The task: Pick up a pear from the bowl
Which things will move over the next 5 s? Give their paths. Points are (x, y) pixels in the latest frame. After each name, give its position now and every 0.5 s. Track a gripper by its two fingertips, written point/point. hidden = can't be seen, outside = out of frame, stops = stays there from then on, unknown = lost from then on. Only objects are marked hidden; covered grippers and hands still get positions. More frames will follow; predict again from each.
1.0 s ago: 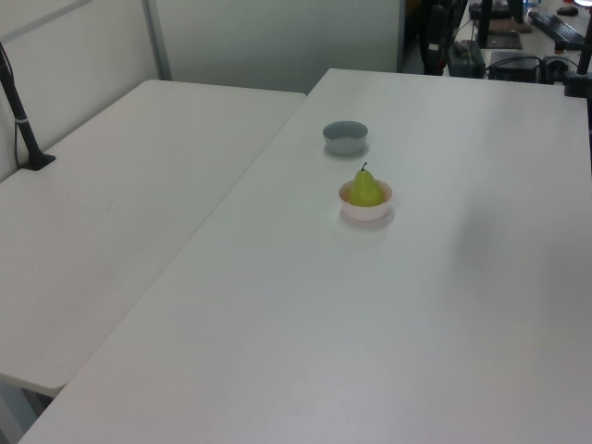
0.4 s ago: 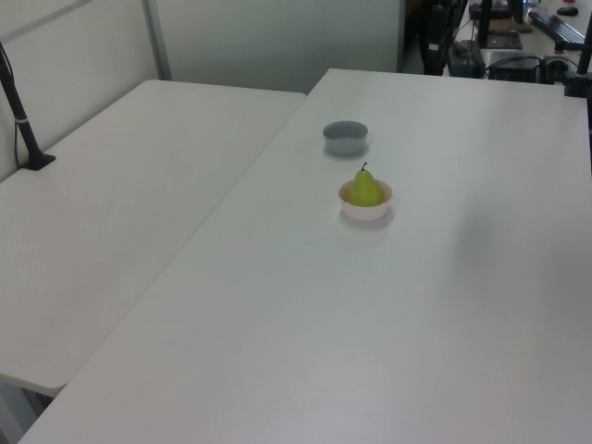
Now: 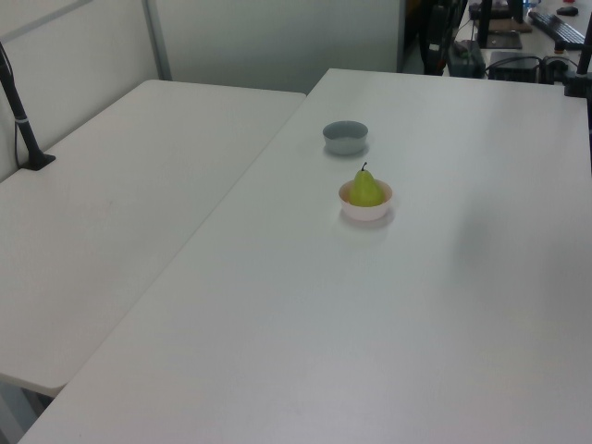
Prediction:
green pear: (366, 191) (366, 191) (366, 191) (366, 191) (366, 191) (364, 191) (364, 190) (367, 159) (391, 115) (418, 94) (413, 109)
black robot gripper: (434, 51)/(431, 44) (421, 90)/(418, 79) (380, 146)/(380, 132) (371, 172)/(371, 156) (368, 189)/(368, 172) (364, 199)/(365, 184) (364, 198)/(365, 183) (368, 166)/(369, 153) (392, 121)/(392, 111) (418, 99)/(417, 91) (413, 114)/(413, 105)

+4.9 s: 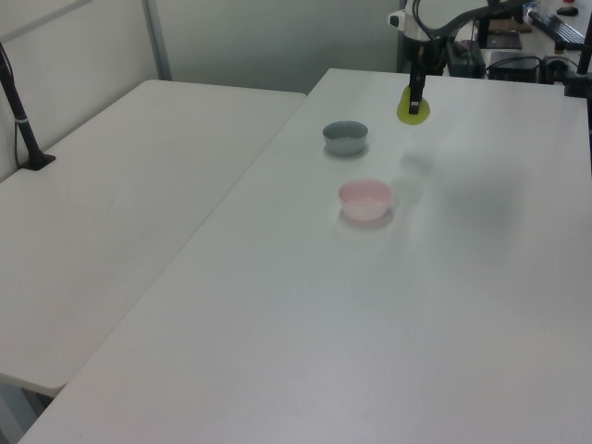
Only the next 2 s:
green pear: (413, 107) (413, 124) (413, 132) stops
black robot gripper: (413, 112)/(413, 104) (413, 128)/(413, 120) (414, 138)/(413, 128) (415, 112)/(414, 103) (451, 40)/(447, 36)

